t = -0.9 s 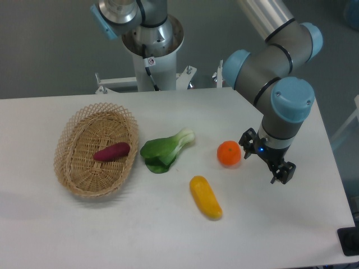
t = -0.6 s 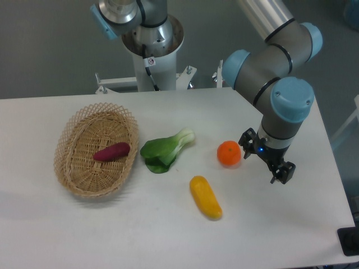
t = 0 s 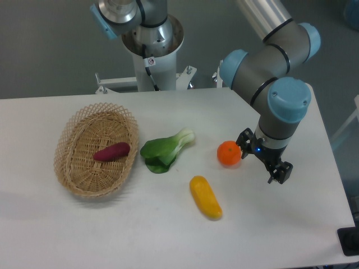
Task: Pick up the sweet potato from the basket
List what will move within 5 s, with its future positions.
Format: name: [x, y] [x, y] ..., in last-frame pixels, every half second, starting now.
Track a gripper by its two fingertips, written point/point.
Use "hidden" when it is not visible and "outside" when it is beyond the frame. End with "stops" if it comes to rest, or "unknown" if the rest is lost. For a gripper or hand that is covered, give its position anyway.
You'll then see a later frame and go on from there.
purple sweet potato: [112, 152] [112, 152] [112, 152] [112, 152] [112, 152] [112, 152] [112, 152] [110, 150] [114, 153] [134, 159] [181, 170]
gripper: [270, 180]/[246, 157] [251, 176]/[226, 154] [194, 170]/[172, 148] [137, 155]/[119, 131] [116, 162]/[99, 139] [111, 162]/[94, 141] [114, 160]/[97, 140] [108, 156]/[103, 150] [110, 161]/[106, 156] [131, 167]/[126, 162] [183, 175]/[176, 170]

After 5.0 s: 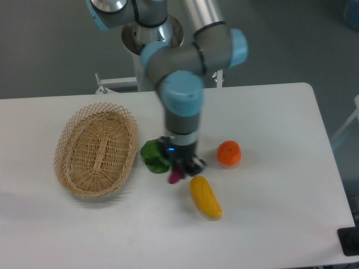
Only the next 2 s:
purple sweet potato: [181, 170] [224, 183] [249, 187] [259, 187] [261, 187]
gripper: [183, 175]/[176, 170] [228, 187]/[221, 183] [254, 191]/[247, 186] [265, 192]/[256, 186] [266, 192]/[257, 186]

